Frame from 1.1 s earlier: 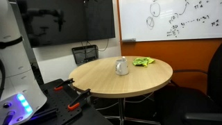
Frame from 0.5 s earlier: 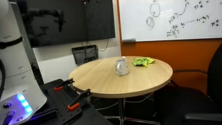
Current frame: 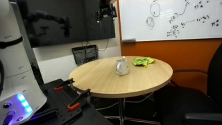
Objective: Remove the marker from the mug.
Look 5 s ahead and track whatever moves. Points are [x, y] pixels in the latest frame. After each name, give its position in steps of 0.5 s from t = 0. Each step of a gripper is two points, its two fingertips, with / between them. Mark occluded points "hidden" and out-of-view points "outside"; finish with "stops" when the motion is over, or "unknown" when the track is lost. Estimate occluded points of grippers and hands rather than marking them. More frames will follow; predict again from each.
white marker with black tip: [122, 65] [122, 65] [122, 65] [122, 65] [122, 65] [122, 65] [123, 65] [123, 64] [123, 62] [122, 57] [119, 44]
gripper: [113, 25]/[101, 27] [118, 39]/[107, 41] [119, 40]/[108, 41] [120, 50]/[110, 50] [119, 55]/[115, 55] [121, 59]/[116, 59] [124, 60]/[118, 60] [126, 62]/[119, 62] [126, 62]/[123, 62] [124, 55]/[121, 55] [121, 42]/[118, 42]

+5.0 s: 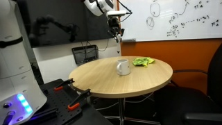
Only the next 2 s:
white marker with black tip: [119, 44] [113, 54] [106, 59] [101, 62] [105, 67]
gripper: [121, 42]/[118, 42] [115, 52]/[113, 52] [108, 57]/[106, 57] [104, 59]/[101, 59] [108, 57]/[101, 57]

